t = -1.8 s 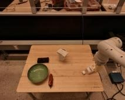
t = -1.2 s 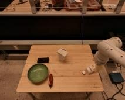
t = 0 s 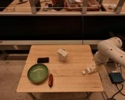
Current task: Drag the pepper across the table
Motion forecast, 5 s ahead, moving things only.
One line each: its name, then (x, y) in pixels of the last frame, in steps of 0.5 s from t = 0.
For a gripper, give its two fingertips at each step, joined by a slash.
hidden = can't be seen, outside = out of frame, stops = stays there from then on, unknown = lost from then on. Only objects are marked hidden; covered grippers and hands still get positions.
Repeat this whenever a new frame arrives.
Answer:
robot's right gripper: (96, 71)/(93, 59) (96, 71)/(93, 59) (94, 69)/(92, 61) (94, 69)/(92, 61) (91, 70)/(89, 62) (90, 70)/(89, 62) (91, 69)/(89, 62) (87, 69)/(85, 61) stops

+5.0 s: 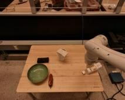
robot's right gripper: (88, 68)/(85, 61) (84, 68)/(81, 61) (83, 69)/(80, 61) (82, 68)/(80, 60) (79, 69)/(77, 61) (79, 70)/(76, 63) (74, 71)/(71, 63) (70, 73)/(68, 65) (67, 72)/(64, 65) (67, 74)/(65, 67) (65, 75)/(63, 68)

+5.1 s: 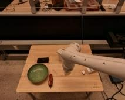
robot's right gripper: (66, 76)/(64, 68) (66, 78)/(64, 71) (65, 80)/(63, 72) (62, 80)/(61, 73) (63, 81)/(62, 73) (59, 82)/(58, 74) (58, 82)/(57, 74) (60, 83)/(57, 69) (61, 74)/(54, 65) (61, 76)/(52, 66) (59, 78)/(47, 72)

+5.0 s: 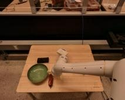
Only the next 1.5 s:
robot's right gripper: (59, 78)/(47, 72) (59, 77)/(47, 71) (62, 77)/(51, 70) (59, 77)/(47, 72)

